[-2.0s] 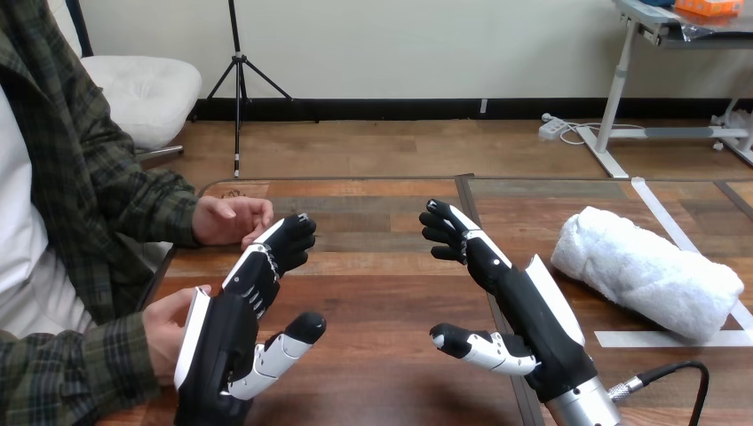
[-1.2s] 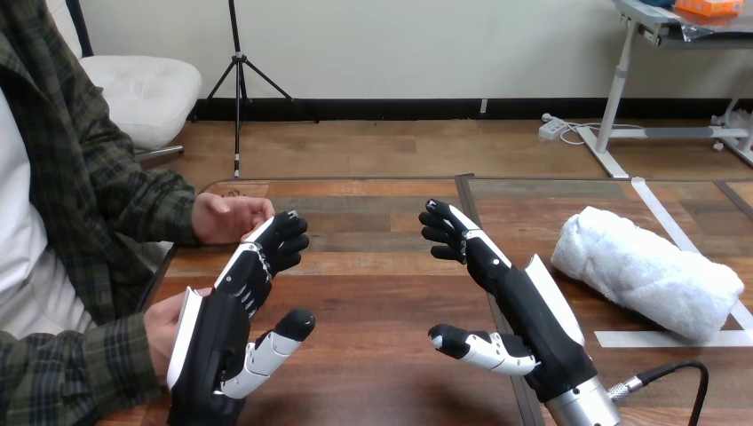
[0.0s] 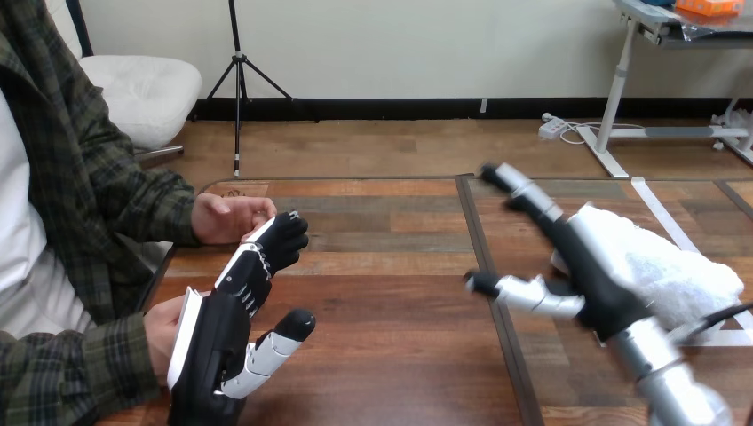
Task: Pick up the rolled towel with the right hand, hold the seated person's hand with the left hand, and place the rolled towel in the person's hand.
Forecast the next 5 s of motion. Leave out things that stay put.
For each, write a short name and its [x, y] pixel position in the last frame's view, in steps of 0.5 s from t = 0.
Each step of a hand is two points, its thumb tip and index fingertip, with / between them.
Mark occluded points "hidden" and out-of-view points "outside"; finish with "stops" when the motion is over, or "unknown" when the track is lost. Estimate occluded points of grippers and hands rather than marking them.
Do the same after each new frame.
left robot hand: [307, 317]/[300, 217] [311, 317]/[302, 215] [314, 317]/[305, 214] [314, 317]/[304, 213] [313, 316]/[303, 212] [308, 315]/[298, 209] [302, 319]/[291, 209] [298, 321]/[286, 207] [295, 318]/[282, 204] stops
right robot hand: [467, 280]/[482, 171] [487, 238]/[525, 115] [493, 212]/[535, 89] [509, 195]/[547, 75] [530, 204]/[559, 94] [551, 234]/[578, 136] [570, 261]/[596, 174] [581, 278]/[608, 194] [586, 279]/[614, 195] [594, 287]/[624, 205] [583, 282]/[620, 214]

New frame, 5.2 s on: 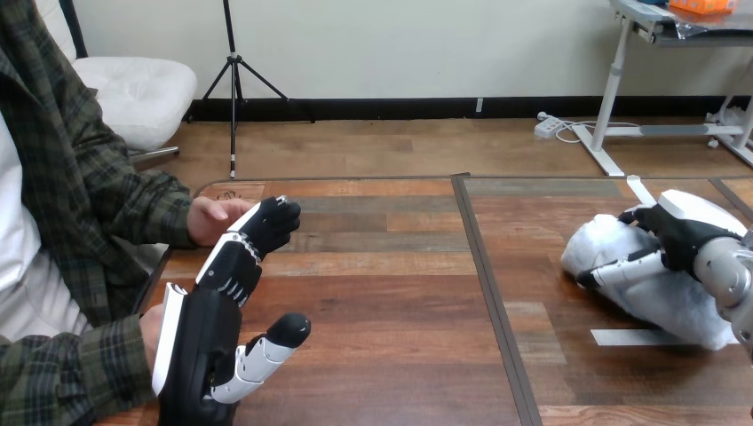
white rolled towel: [653, 282] [639, 293] [626, 304] [610, 308] [595, 313] [580, 319] [567, 324] [555, 316] [544, 295] [540, 287] [537, 287]
left robot hand: [302, 320]/[288, 199] [303, 318]/[289, 195] [304, 315]/[289, 191] [304, 315]/[291, 191] [304, 316]/[292, 193] [303, 317]/[292, 195] [306, 318]/[296, 197] [325, 329]/[305, 200] [352, 355]/[309, 203] [356, 375]/[309, 213] [333, 383]/[282, 215]
right robot hand: [579, 280]/[619, 218] [564, 285]/[595, 231] [548, 290]/[572, 245] [533, 292]/[556, 248] [517, 294]/[539, 251] [503, 296]/[524, 252] [492, 294]/[513, 251] [485, 281]/[506, 238] [481, 257]/[502, 215] [481, 245]/[503, 204] [480, 244]/[504, 202]

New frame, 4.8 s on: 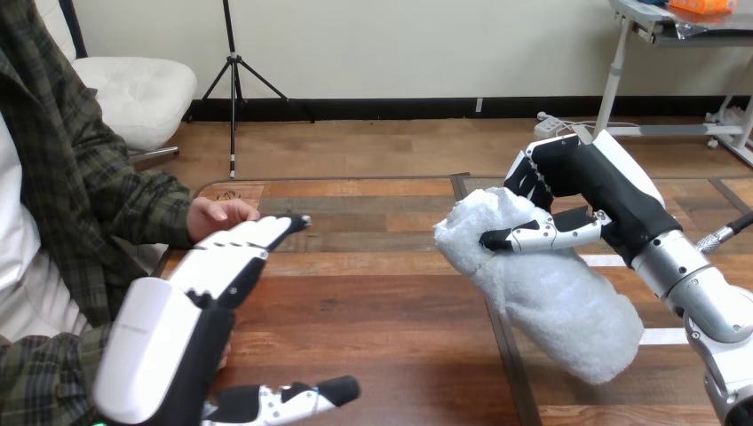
white rolled towel: [538, 284] [535, 291] [534, 302] [531, 304] [525, 300] [522, 298] [522, 297] [525, 291] [527, 288] stops
left robot hand: [355, 386]/[308, 220] [298, 379]/[243, 208] [232, 375]/[169, 202] [164, 372]/[95, 195] [135, 372]/[75, 200] [136, 380]/[93, 216] [137, 397]/[109, 245] [137, 418]/[120, 279] [138, 424]/[129, 297] [140, 424]/[137, 305] [143, 424]/[144, 312]
right robot hand: [481, 240]/[505, 199] [478, 249]/[502, 206] [478, 258]/[500, 216] [475, 260]/[496, 218] [469, 259]/[491, 214] [467, 257]/[488, 210] [469, 253]/[490, 206] [473, 246]/[496, 198] [477, 241]/[500, 192] [482, 239]/[505, 187] [487, 237]/[510, 183]

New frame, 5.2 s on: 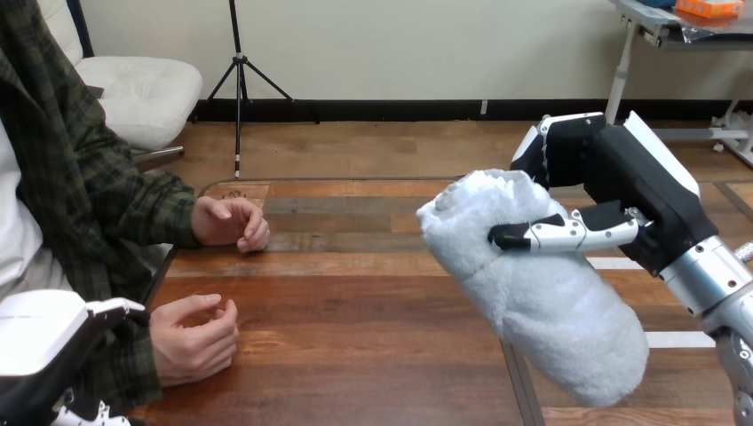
white rolled towel: [532, 286] [533, 291] [538, 288] [542, 286] [543, 283] [542, 284] [543, 286] [547, 288] [551, 289] [553, 293] [552, 298]
left robot hand: [144, 424]/[147, 315] [142, 419]/[153, 313] [146, 418]/[158, 314] [151, 412]/[160, 311] [148, 404]/[154, 289] [140, 397]/[135, 268] [136, 393]/[121, 262] [136, 396]/[121, 272] [135, 395]/[124, 280] [132, 390]/[128, 281] [130, 384]/[124, 279]
right robot hand: [489, 237]/[512, 181] [493, 245]/[513, 185] [500, 245]/[518, 184] [504, 243]/[523, 180] [504, 242]/[522, 177] [504, 242]/[521, 177] [504, 245]/[521, 179] [507, 246]/[525, 181] [512, 246]/[531, 182] [516, 250]/[534, 185] [518, 257]/[534, 189]
human hand on the left: [220, 298]/[231, 301] [220, 298]/[231, 301] [227, 301]/[234, 302] [232, 305]/[238, 305] [236, 305]/[242, 305] [238, 301]/[244, 299] [237, 290]/[243, 287] [239, 274]/[245, 269] [243, 257]/[249, 252] [243, 243]/[249, 238] [240, 233]/[246, 228]

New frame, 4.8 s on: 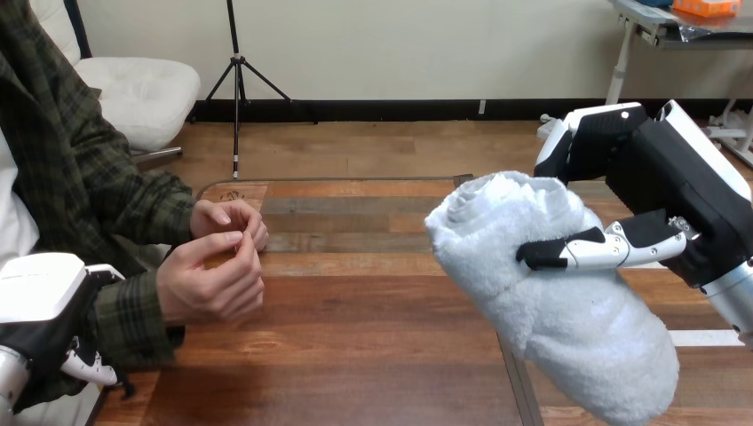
white rolled towel: [552, 298] [551, 299] [551, 300] [540, 303] [518, 306] [493, 299] [474, 284] [452, 268] [427, 257] [406, 246] [392, 240]
left robot hand: [129, 390]/[125, 282] [131, 376]/[122, 275] [132, 363]/[119, 267] [143, 350]/[125, 257] [159, 340]/[137, 246] [178, 330]/[152, 235] [196, 320]/[167, 226] [214, 314]/[186, 221] [227, 311]/[201, 217] [241, 308]/[214, 213] [255, 305]/[226, 211]
right robot hand: [518, 255]/[534, 188] [518, 258]/[534, 190] [518, 261]/[534, 191] [507, 265]/[521, 196] [486, 269]/[498, 201] [462, 262]/[472, 197] [440, 248]/[449, 185] [416, 232]/[426, 168] [392, 219]/[401, 156] [365, 209]/[375, 146] [348, 204]/[359, 142]
human hand on the left: [241, 237]/[247, 232] [238, 228]/[244, 223] [234, 219]/[240, 215] [235, 208]/[241, 204] [239, 197]/[246, 193] [248, 187]/[258, 184] [258, 178]/[285, 188] [273, 167]/[309, 193] [292, 165]/[316, 221] [298, 163]/[320, 237] [300, 163]/[325, 233]

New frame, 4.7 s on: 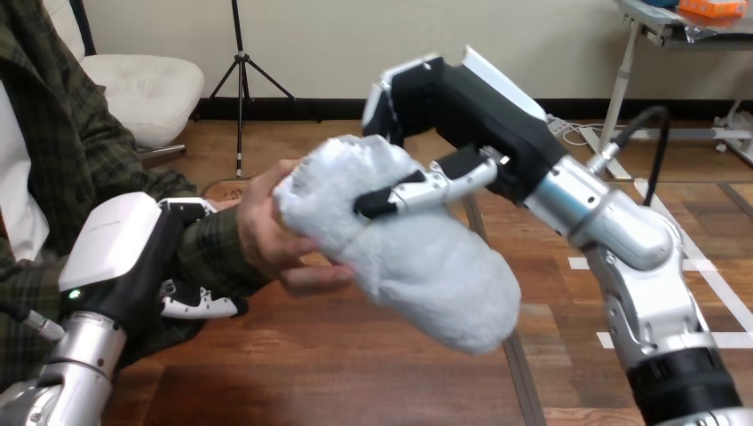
white rolled towel: [398, 241] [389, 240] [380, 238] [368, 243] [356, 251] [348, 258] [344, 258] [340, 259] [339, 251] stops
left robot hand: [247, 306]/[219, 212] [260, 304]/[231, 210] [274, 303]/[243, 208] [280, 306]/[246, 209] [285, 309]/[247, 212] [286, 309]/[245, 211] stops
right robot hand: [354, 206]/[365, 142] [343, 203]/[356, 141] [333, 200]/[347, 140] [323, 206]/[338, 148] [314, 215]/[331, 158] [309, 224]/[327, 166] [308, 226]/[325, 168] [306, 228]/[322, 171] [316, 219]/[324, 159] [326, 209]/[326, 147] [375, 170]/[362, 99]
human hand on the left: [300, 162]/[321, 242] [301, 163]/[327, 227] [301, 163]/[333, 212] [294, 162]/[323, 214] [286, 160]/[309, 220] [279, 166]/[306, 225] [275, 168]/[304, 229] [271, 169]/[301, 233] [269, 165]/[303, 225] [268, 160]/[305, 217] [274, 162]/[311, 219]

